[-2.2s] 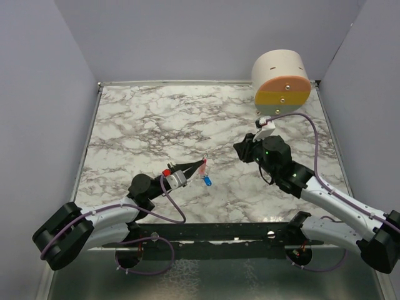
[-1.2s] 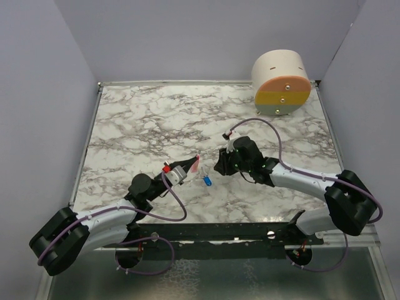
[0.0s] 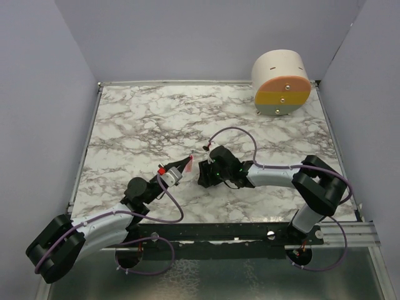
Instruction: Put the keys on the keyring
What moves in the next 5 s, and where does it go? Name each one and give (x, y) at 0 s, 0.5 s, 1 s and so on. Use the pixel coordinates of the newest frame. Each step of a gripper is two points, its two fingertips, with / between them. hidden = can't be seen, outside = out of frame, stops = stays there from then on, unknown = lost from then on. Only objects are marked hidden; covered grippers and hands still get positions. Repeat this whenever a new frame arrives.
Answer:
robot's right gripper: (199, 182)/(207, 178) (204, 175)/(214, 172) (199, 182)/(208, 177) (194, 191)/(203, 186) (197, 185)/(206, 181) (201, 176)/(211, 173) (205, 171)/(211, 168) (199, 170)/(204, 167) (202, 172)/(206, 169) (204, 170)/(205, 169) (206, 168)/(206, 168)

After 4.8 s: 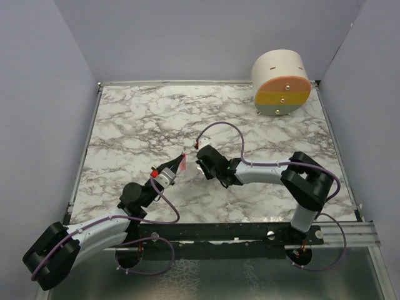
key with blue tag: hidden (205, 167) (212, 174) hidden (213, 175) (214, 174) (214, 173) (213, 173) (213, 174) (213, 169) (214, 163)
robot's left gripper: (183, 155)/(183, 155) (183, 155)/(183, 155) (183, 155)/(183, 155) (183, 155)/(183, 155) (183, 155)/(183, 155) (183, 155)/(183, 155) (183, 155)/(183, 155) (183, 155)/(183, 155) (183, 155)/(183, 155) (184, 156)/(184, 156) (191, 157)/(191, 157)
robot's right gripper: (205, 169)/(206, 169) (206, 164)/(207, 164) (204, 164)/(205, 164) (207, 171)/(212, 169) (215, 182)/(221, 180) (214, 183)/(219, 182) (212, 178)/(217, 177) (211, 178)/(215, 178) (212, 178)/(213, 178) (214, 167)/(215, 167) (221, 158)/(221, 158)

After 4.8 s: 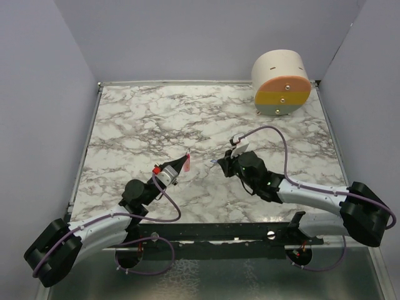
keyring with pink tag: (188, 162) (193, 165) (198, 168) (201, 169) (202, 169) (202, 169) (202, 169) (202, 170) (204, 171) stops
robot's left gripper: (188, 156)/(188, 156) (197, 158)/(197, 159) (202, 162)/(202, 162) (203, 164)/(203, 164) (205, 163)/(205, 163) (203, 162)/(203, 162) (203, 163)/(203, 163) (205, 164)/(205, 164) (209, 165)/(209, 165) stops
robot's right gripper: (218, 160)/(219, 160) (222, 155)/(223, 155) (225, 152)/(225, 151) (221, 155)/(221, 155) (218, 156)/(218, 155) (220, 156)/(221, 156) (221, 157)/(221, 157) (218, 160)/(219, 160) stops

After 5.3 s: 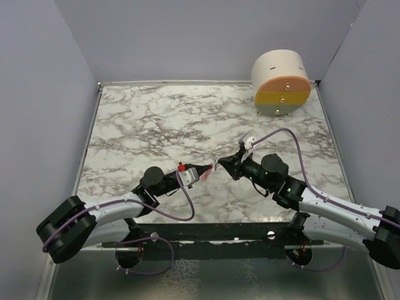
keyring with pink tag: (208, 171) (208, 171) (209, 172) (209, 172) (209, 172) (209, 170) (209, 168) (209, 166) (203, 173) (199, 178) (198, 178)
key with blue tag: (216, 166) (216, 166) (216, 166) (215, 166) (214, 166) (213, 167) (212, 168) (211, 168) (213, 172) stops
robot's left gripper: (211, 166)/(212, 167) (212, 166)/(212, 166) (212, 167)/(212, 167) (214, 165)/(214, 165) (214, 165)/(214, 165) (214, 163)/(214, 164) (212, 162)/(212, 162) (211, 162)/(211, 162) (210, 159)/(210, 159) (200, 152)/(200, 152) (193, 150)/(194, 151)
robot's right gripper: (218, 160)/(219, 160) (218, 160)/(218, 160) (218, 160)/(218, 160) (217, 162)/(217, 161) (215, 163)/(215, 162) (212, 163)/(212, 162) (211, 164)/(212, 163) (212, 164)/(212, 163) (217, 159)/(223, 154) (212, 166)/(221, 161) (208, 169)/(213, 166)

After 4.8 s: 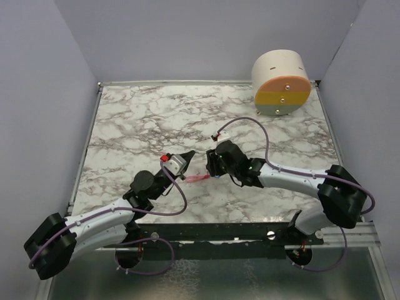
keyring with pink tag: (198, 178) (198, 178) (199, 180) (200, 181) (201, 179) (206, 173) (211, 164) (211, 158) (212, 160) (212, 163) (213, 164)
key with blue tag: (214, 174) hidden hidden hidden hidden (211, 164) (213, 156) (214, 149) (214, 150) (214, 153) (214, 154)
robot's left gripper: (195, 151)/(195, 151) (193, 151)/(193, 151) (193, 151)/(194, 151) (193, 151)/(193, 151) (194, 151)/(194, 151) (194, 151)/(194, 152) (195, 152)/(195, 152) (205, 149)/(207, 152) (211, 149)/(213, 153) stops
robot's right gripper: (207, 167)/(215, 163) (209, 170)/(214, 168) (210, 172)/(213, 171) (210, 171)/(211, 171) (210, 167)/(211, 167) (214, 164)/(214, 164) (217, 155)/(218, 155) (217, 149)/(217, 149) (217, 152)/(218, 151) (216, 154)/(217, 154) (216, 156)/(216, 155)

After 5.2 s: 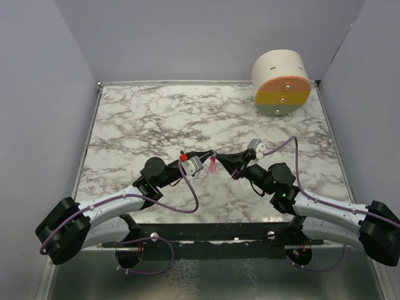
keyring with pink tag: (213, 164) (212, 161) (211, 162) (212, 163) (212, 162) (211, 160) (211, 157) (212, 155) (204, 154) (202, 151) (206, 156)
robot's left gripper: (213, 151)/(214, 151) (212, 149)/(212, 149) (212, 149)/(213, 150) (213, 152)/(213, 152) (213, 151)/(213, 152) (211, 150)/(211, 151) (210, 146)/(210, 146) (209, 144)/(209, 144) (208, 144)/(208, 144) (205, 140)/(205, 141) (206, 145)/(206, 145)
robot's right gripper: (216, 156)/(216, 155) (222, 155)/(225, 150) (220, 150)/(224, 146) (214, 149)/(219, 147) (213, 149)/(216, 148) (217, 149)/(217, 149) (219, 148)/(219, 148) (217, 145)/(218, 145) (211, 146)/(213, 146) (224, 144)/(229, 143) (225, 149)/(229, 146)

